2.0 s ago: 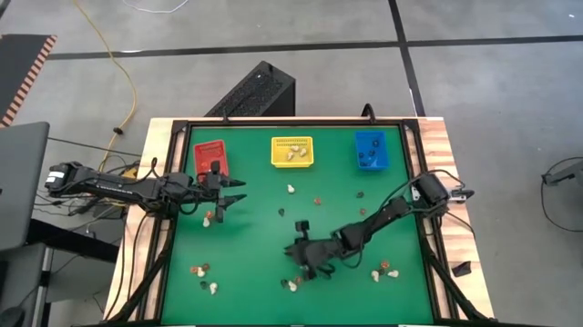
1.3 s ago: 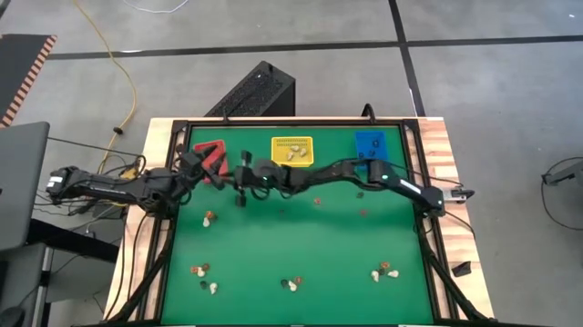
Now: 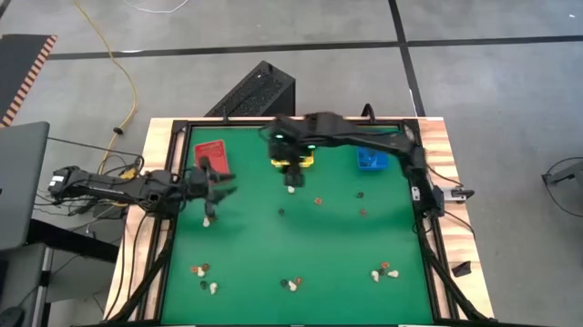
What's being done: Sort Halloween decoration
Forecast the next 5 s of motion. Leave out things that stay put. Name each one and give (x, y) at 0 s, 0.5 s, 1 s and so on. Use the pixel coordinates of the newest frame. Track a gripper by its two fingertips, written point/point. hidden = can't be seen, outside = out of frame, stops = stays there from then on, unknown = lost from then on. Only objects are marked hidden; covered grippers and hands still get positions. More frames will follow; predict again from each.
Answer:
robot's left gripper: (237, 178)/(238, 189) (235, 258)/(229, 269) (225, 285)/(220, 296) (217, 281)/(210, 291) (216, 282)/(208, 291) (222, 282)/(213, 291) (221, 282)/(213, 290) (222, 282)/(214, 290) (222, 282)/(213, 290) (221, 284)/(213, 292) (220, 285)/(217, 288)
robot's right gripper: (281, 175)/(281, 163) (314, 223)/(312, 216) (319, 232)/(318, 225) (318, 231)/(317, 224) (323, 243)/(321, 236) stops

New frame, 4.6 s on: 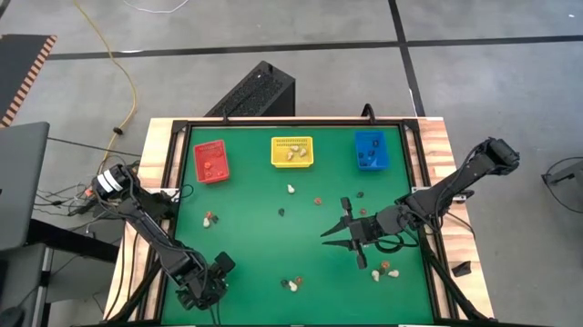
white ghost figurine: hidden hidden (284, 194) (285, 180) (284, 166) (283, 153) stops
robot's left gripper: (221, 284)/(213, 291) (221, 283)/(218, 287) (269, 225)/(267, 229) (289, 148)/(290, 152) (287, 138)/(291, 146) (276, 173)/(276, 183) (265, 191)/(264, 202) stops
robot's right gripper: (323, 243)/(321, 236) (323, 243)/(321, 236) (322, 241)/(320, 234) (322, 238)/(320, 231) (323, 236)/(321, 229) (343, 253)/(343, 247) (375, 270)/(378, 266) (389, 278)/(391, 269) (394, 283)/(397, 270) (395, 278)/(397, 272) (378, 262)/(381, 257)

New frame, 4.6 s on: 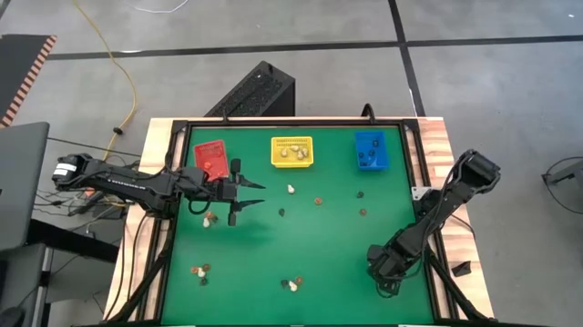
white ghost figurine: hidden (335, 210) (302, 165) (291, 152) stops
orange pumpkin figurine: (317, 201) (317, 201) (317, 201) (317, 201) (317, 201) (317, 201) (317, 201) (314, 200) (274, 186) (233, 172) (210, 162)
robot's left gripper: (265, 189)/(264, 200) (265, 189)/(264, 200) (264, 191)/(264, 201) (263, 192)/(262, 202) (261, 192)/(260, 202) (257, 197)/(255, 208) (257, 197)/(254, 208) (245, 190)/(243, 201) (239, 178)/(240, 189) (232, 174)/(233, 184) (232, 173)/(233, 184)
robot's right gripper: (394, 278)/(395, 273) (356, 241)/(359, 235) (297, 164)/(301, 159) (287, 154)/(292, 147) (300, 187)/(304, 179) (311, 197)/(318, 190) (313, 202)/(322, 195) (316, 202)/(318, 199) (274, 196)/(275, 193) (221, 175)/(222, 172) (210, 166)/(212, 162)

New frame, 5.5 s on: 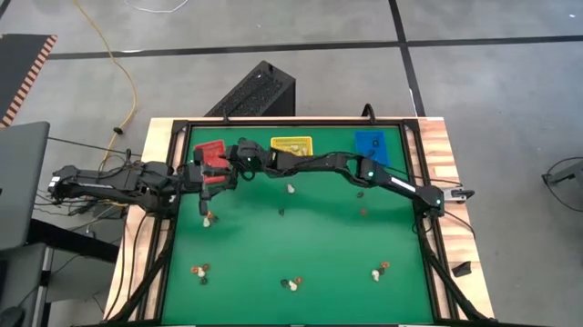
orange pumpkin figurine: (194, 270) (194, 270) hidden hidden hidden hidden hidden hidden hidden hidden (215, 173)
robot's left gripper: (232, 175)/(233, 185) (223, 229)/(220, 238) (201, 266)/(198, 276) (197, 265)/(195, 274) (197, 264)/(195, 272) (197, 246)/(197, 248) (221, 179)/(222, 181) (218, 157)/(221, 162) (235, 159)/(240, 169) (272, 205)/(270, 216) (223, 215)/(223, 225)
robot's right gripper: (216, 168)/(221, 157) (266, 172)/(268, 158) (294, 201)/(298, 186) (308, 202)/(312, 186) (307, 202)/(312, 186) (307, 202)/(312, 186) (307, 203)/(312, 188) (309, 208)/(313, 192) (310, 208)/(314, 192) (311, 211)/(315, 196) (313, 215)/(316, 199)

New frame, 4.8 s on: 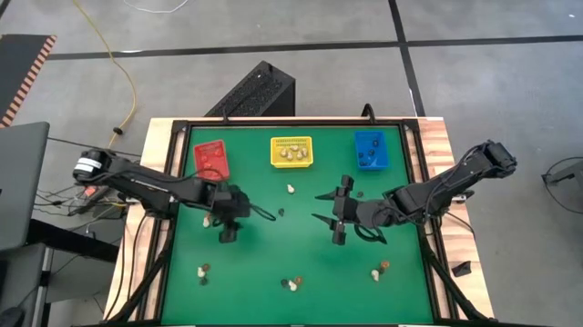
black figurine: hidden hidden hidden hidden hidden hidden (298, 190) (354, 156) (367, 149) stops
robot's left gripper: (243, 218)/(242, 228) (216, 213)/(216, 222) (217, 214)/(217, 223) (215, 216)/(215, 226) (214, 218)/(214, 223) (237, 216)/(237, 220) (301, 189)/(301, 193) (360, 152)/(361, 156) (371, 147)/(373, 152) (357, 141)/(359, 149) (292, 121)/(295, 131)
robot's right gripper: (313, 215)/(316, 199) (313, 215)/(316, 199) (313, 215)/(316, 199) (313, 215)/(316, 199) (313, 215)/(316, 199) (313, 215)/(316, 199) (319, 216)/(322, 199) (337, 213)/(341, 196) (343, 212)/(347, 195) (343, 212)/(348, 195) (326, 193)/(334, 180)

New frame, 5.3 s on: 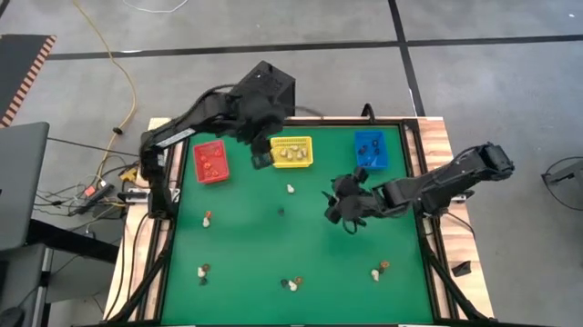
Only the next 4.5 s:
brown pumpkin figurine: hidden hidden (363, 212) hidden (363, 212) hidden hidden (302, 197) (269, 184) (224, 167)
robot's left gripper: (266, 133)/(269, 143) (249, 170)/(251, 181) (247, 206)/(246, 217) (241, 202)/(240, 214) (241, 203)/(241, 214) (241, 203)/(241, 214) (241, 203)/(240, 214) (236, 199)/(235, 211) (232, 199)/(231, 210) (229, 198)/(228, 209)
robot's right gripper: (323, 192)/(332, 181) (353, 214)/(364, 206) (313, 260)/(316, 245) (359, 201)/(369, 194) (356, 203)/(366, 198) (358, 213)/(367, 209) (358, 214)/(363, 211) (312, 211)/(314, 208) (261, 186)/(264, 182) (217, 169)/(219, 166)

